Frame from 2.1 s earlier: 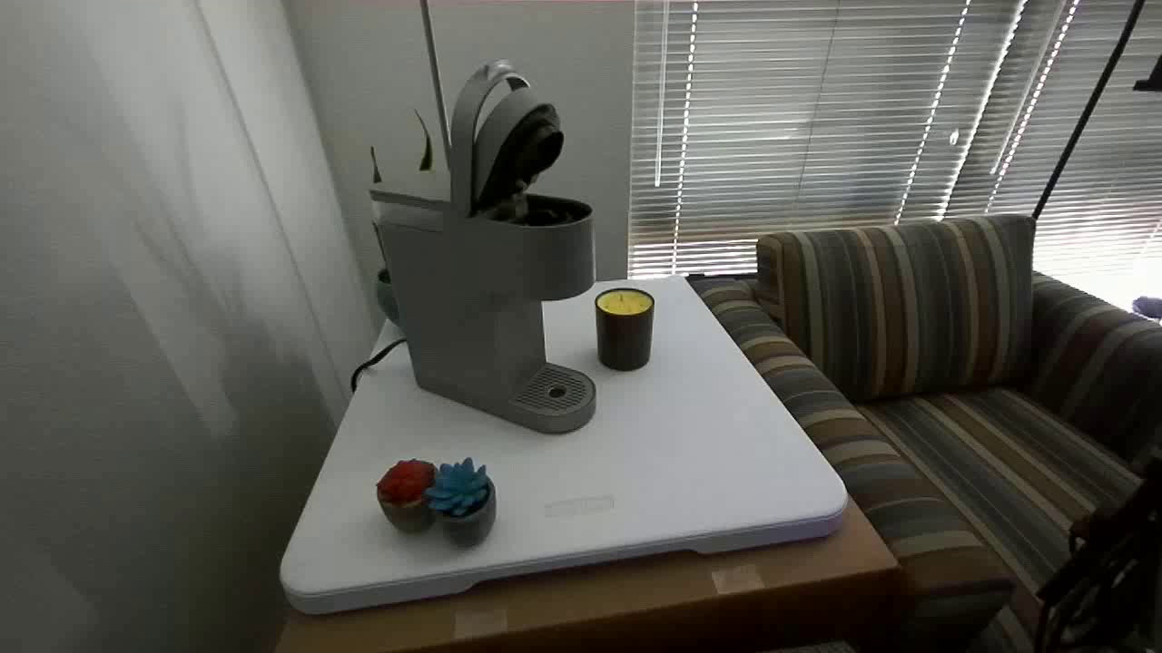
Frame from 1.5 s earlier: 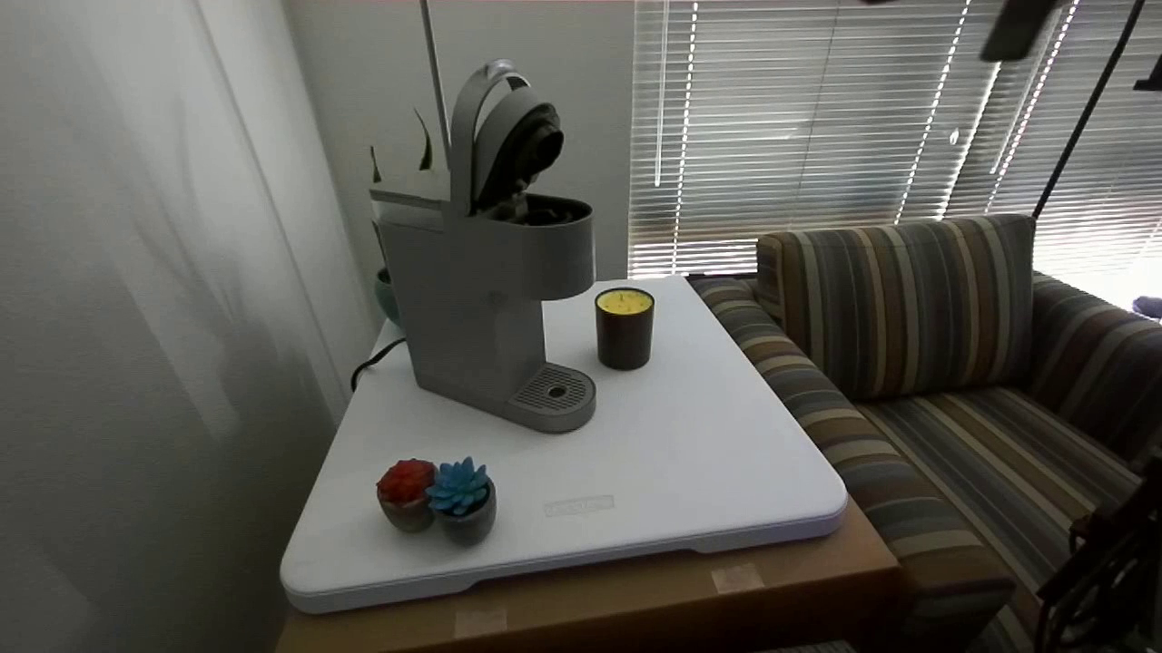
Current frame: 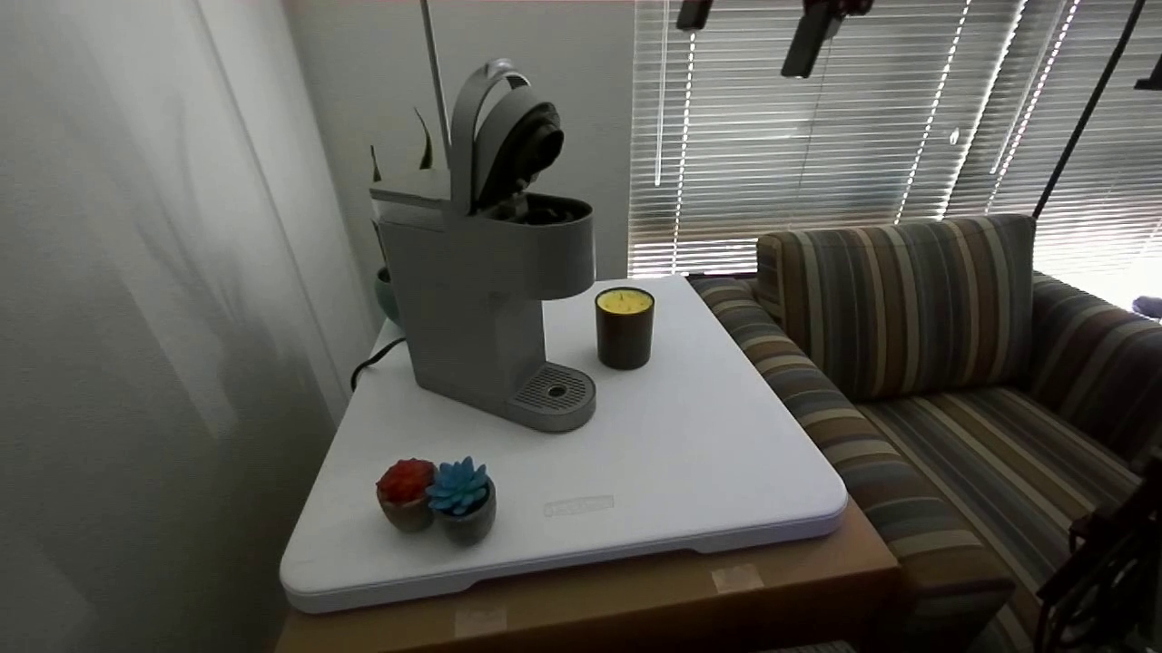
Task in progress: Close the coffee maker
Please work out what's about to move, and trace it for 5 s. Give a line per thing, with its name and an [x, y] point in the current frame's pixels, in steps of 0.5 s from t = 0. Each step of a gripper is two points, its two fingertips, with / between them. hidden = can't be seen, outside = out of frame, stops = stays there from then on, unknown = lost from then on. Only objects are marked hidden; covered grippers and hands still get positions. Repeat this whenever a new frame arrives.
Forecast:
gripper: [786, 77]/[694, 35] [740, 75]/[650, 34] [732, 60]/[641, 26] [648, 27]/outside [628, 32]/outside [604, 13]/outside [567, 33]/outside [530, 38]/[459, 14] [449, 13]/[418, 1] [454, 20]/[453, 20] [480, 57]/[479, 56]

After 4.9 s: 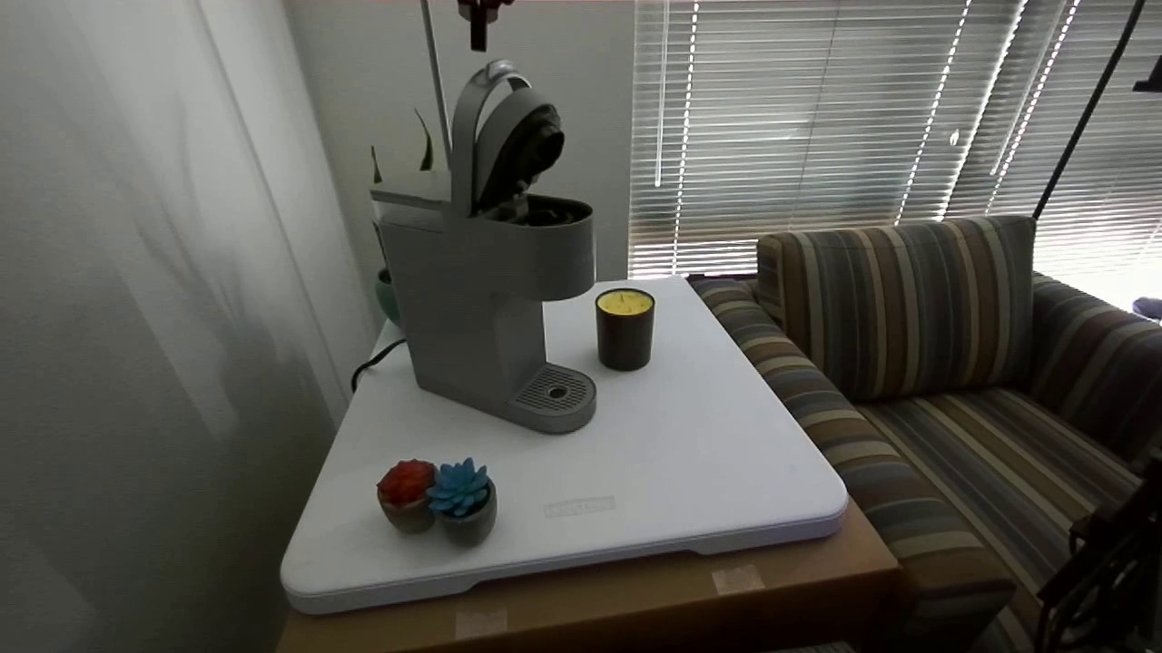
gray coffee maker lid: [507, 142] [509, 143] [512, 146] [515, 151] [517, 157] [519, 163] [521, 171] [522, 177] [523, 181] stops
gripper: [472, 48]/[471, 48] [496, 67]/[495, 67] [509, 72]/[508, 72] [520, 79]/[520, 79] [535, 90]/[534, 90] [535, 101]/[534, 101] [531, 151]/[530, 151] [534, 166]/[534, 166] [538, 176]/[537, 176] [538, 191]/[537, 191] [542, 131]/[541, 131]

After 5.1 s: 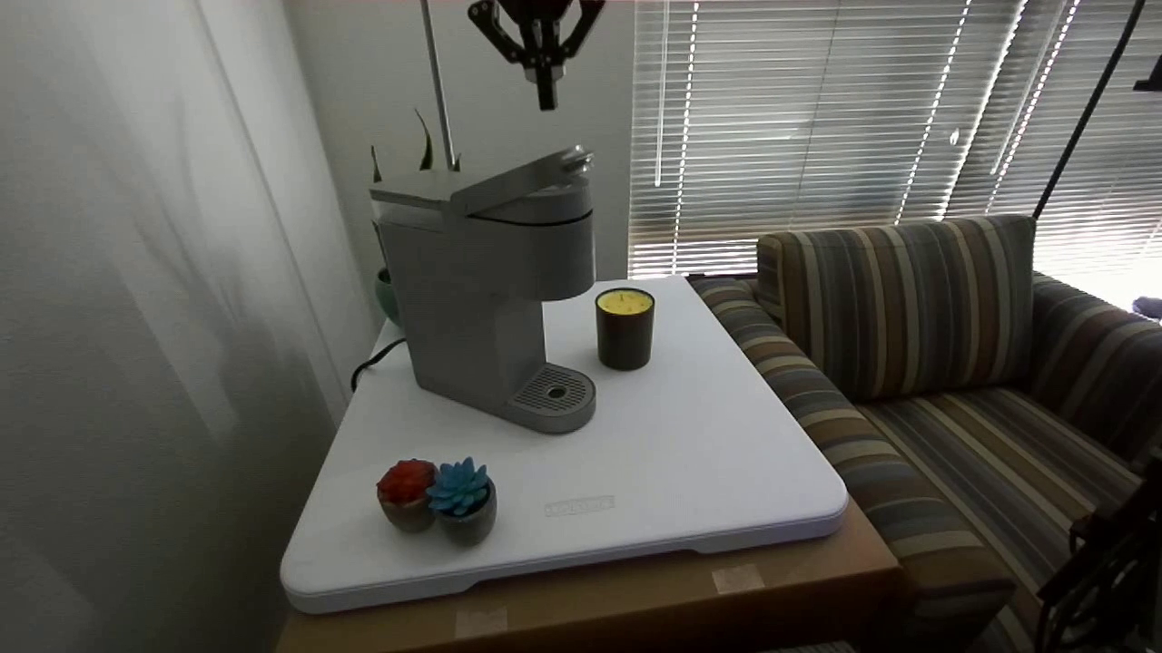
gripper: [545, 111]/[544, 111] [570, 66]/[569, 66] [570, 69]/[569, 69] [560, 97]/[559, 97] [561, 123]/[560, 123] [553, 122]/[552, 122] [544, 89]/[543, 89] [548, 89]/[547, 89] [554, 91]/[554, 91] [571, 123]/[570, 123] [599, 170]/[598, 170]

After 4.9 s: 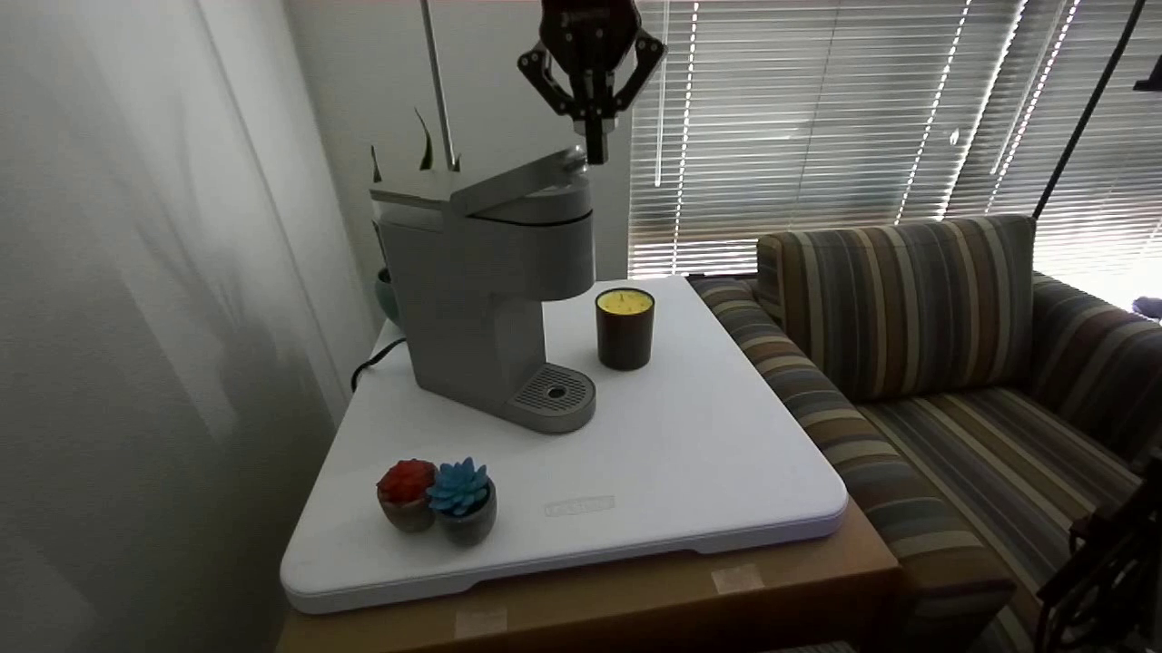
gripper: [596, 165]/[595, 165] [600, 173]/[599, 173] [595, 134]/[594, 134] [568, 132]/[567, 132] [572, 135]/[571, 135] [583, 169]/[583, 169] [588, 200]/[588, 199] [589, 197]/[588, 197] [596, 152]/[595, 152] [609, 97]/[608, 97] [595, 94]/[594, 94]

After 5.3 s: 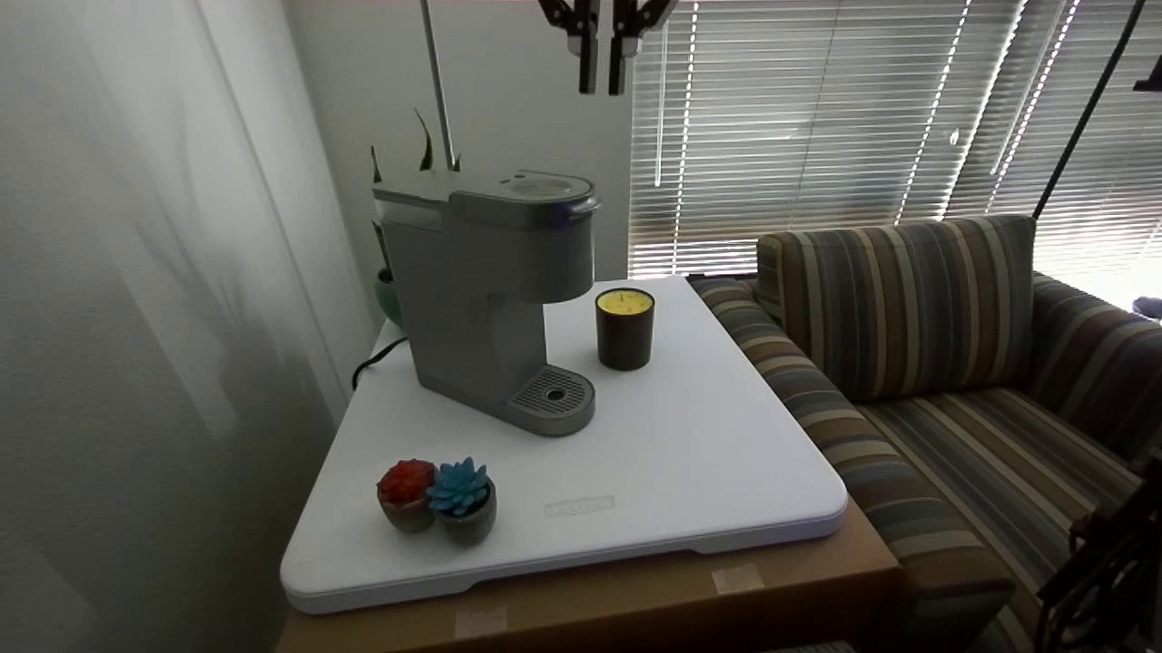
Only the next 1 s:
gripper: [611, 96]/[587, 95] [653, 86]/[566, 84] [674, 77]/[557, 77]

